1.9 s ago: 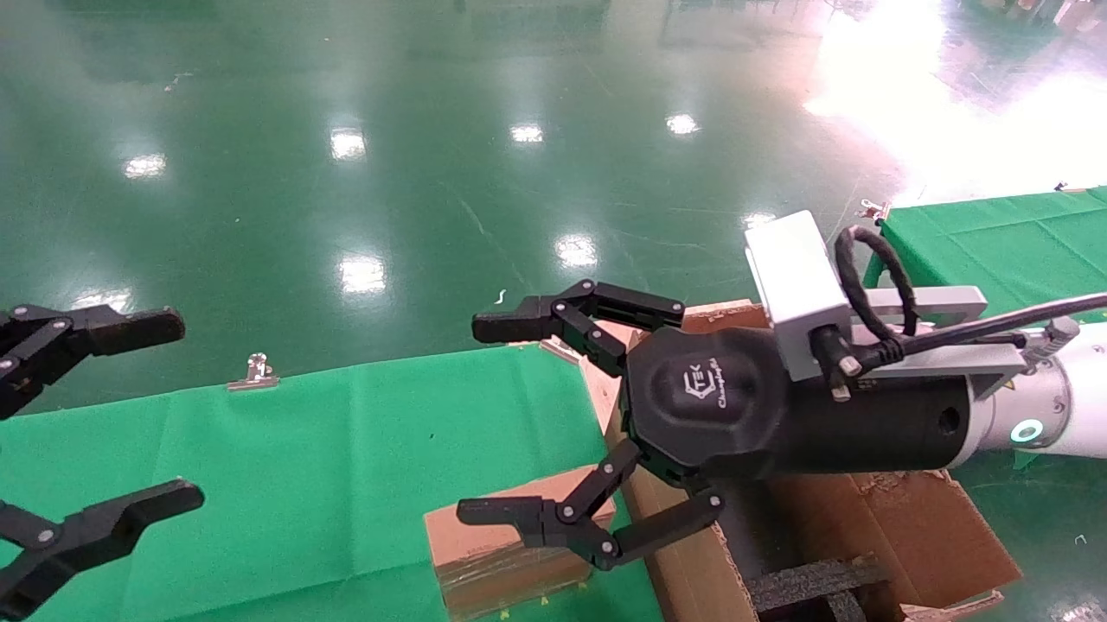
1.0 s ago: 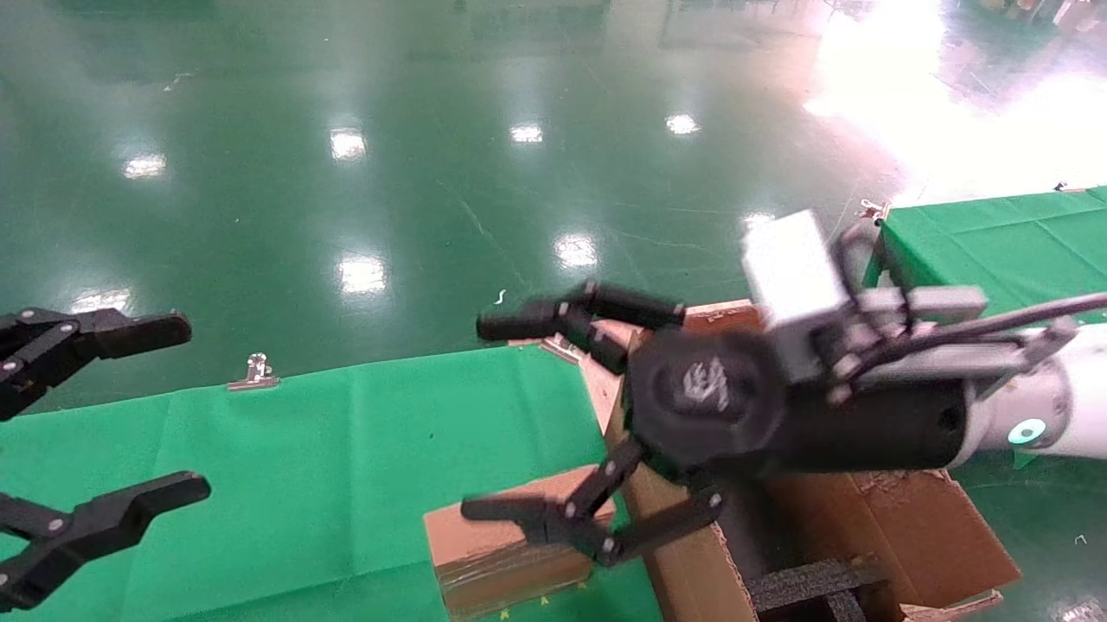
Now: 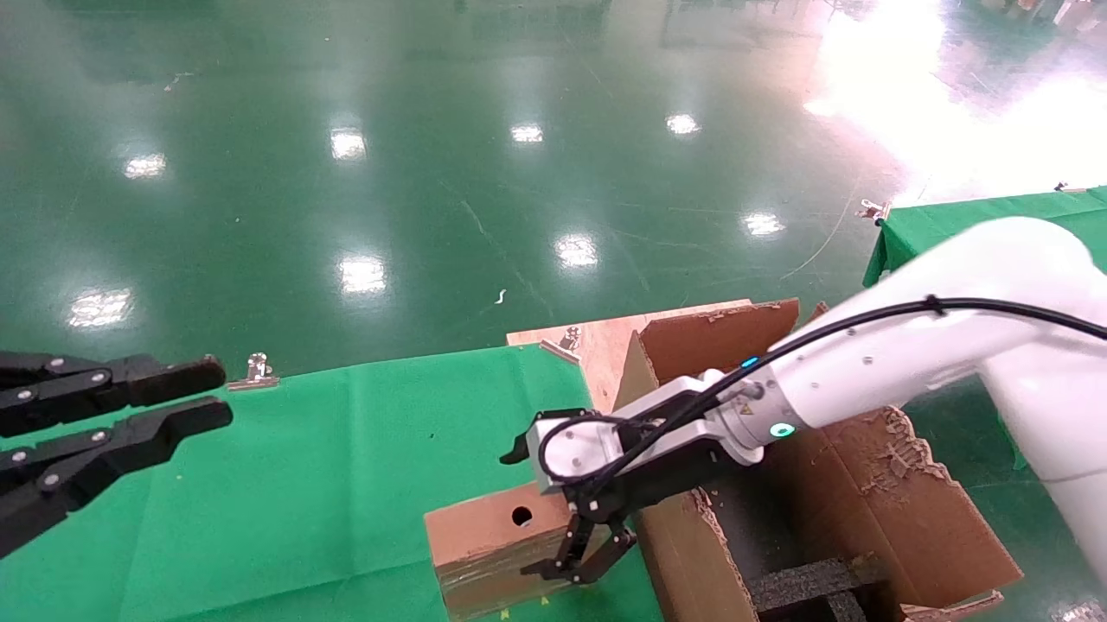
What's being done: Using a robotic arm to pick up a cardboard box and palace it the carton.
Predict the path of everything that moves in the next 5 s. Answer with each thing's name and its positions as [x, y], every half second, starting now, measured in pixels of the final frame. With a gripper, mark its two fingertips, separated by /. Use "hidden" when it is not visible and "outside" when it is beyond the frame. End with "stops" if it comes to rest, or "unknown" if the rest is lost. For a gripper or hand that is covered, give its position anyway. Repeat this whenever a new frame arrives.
small cardboard box: [519, 543] [519, 543] [519, 543] [519, 541] [515, 468] [570, 304] [669, 278] [821, 314] [861, 360] [862, 379] [873, 399]
robot's left gripper: [134, 423]/[126, 377] [135, 406]/[132, 392] [134, 418]/[128, 380] [124, 454]/[108, 355] [106, 484]/[86, 339] [100, 492]/[79, 336] stops
robot's right gripper: [525, 557]/[507, 470] [545, 552]/[516, 473] [542, 549]/[515, 480] [530, 538]/[515, 495] [531, 459]/[525, 439] [582, 308]/[577, 289] [695, 268]/[693, 250] [845, 314]/[847, 299] [888, 345]/[891, 332] [886, 360]/[892, 352] [890, 371]/[899, 367]

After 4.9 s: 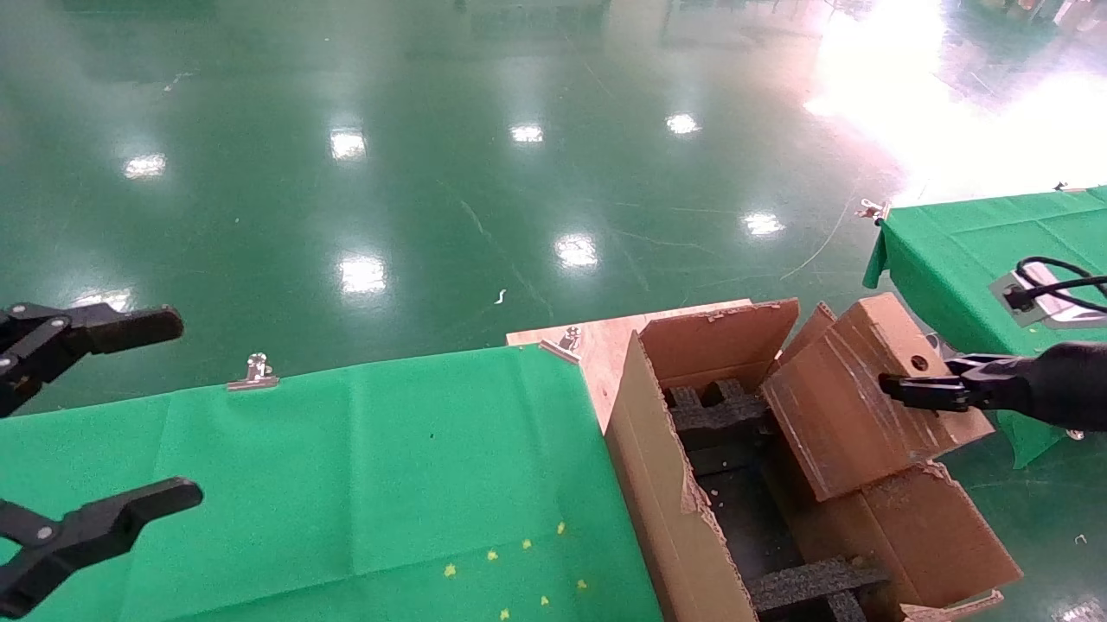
small cardboard box: [874, 396] [870, 412] [864, 428] [879, 440] [874, 452] [852, 459] [830, 468] [823, 474] [818, 477] [821, 477] [807, 490]
robot's right gripper: [892, 371]/[900, 367] [887, 382]/[896, 378] [881, 412]/[890, 410] [895, 423]/[904, 420] [887, 436]/[896, 433] [857, 435]/[865, 432] [826, 449]/[834, 445] [815, 460]/[823, 457] [810, 464]/[818, 461] [812, 457]/[827, 451] [807, 422]/[838, 407]

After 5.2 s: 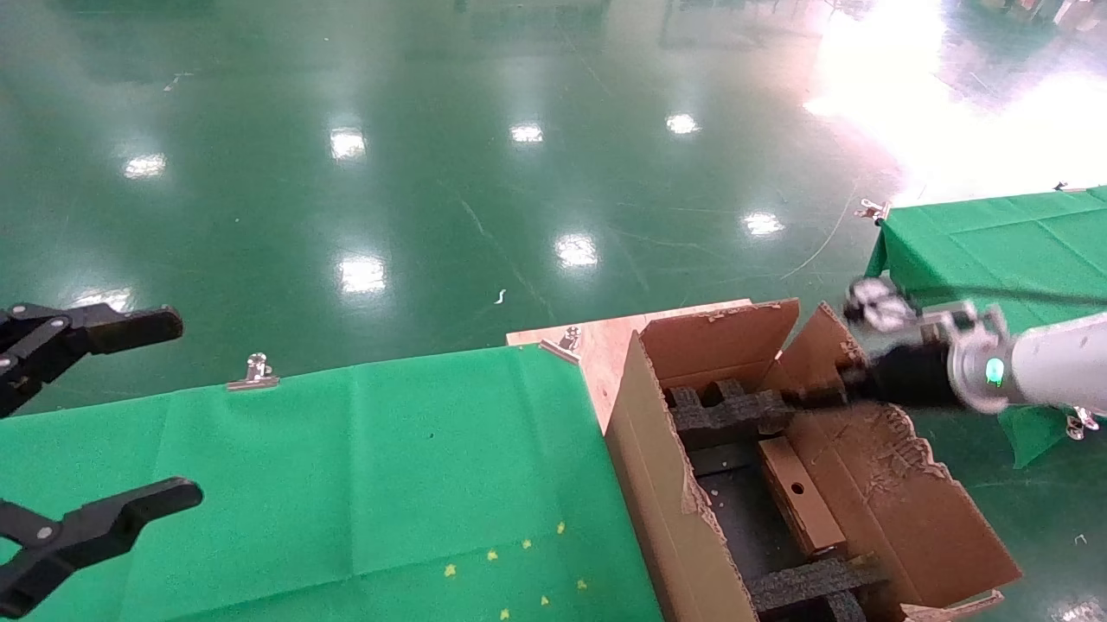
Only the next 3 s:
robot's right gripper: [784, 381]/[821, 361] [690, 301]/[725, 263] [664, 301]/[699, 259] [601, 320]/[631, 267] [544, 349]/[568, 278] [504, 398]/[520, 298] [485, 474]/[492, 332]

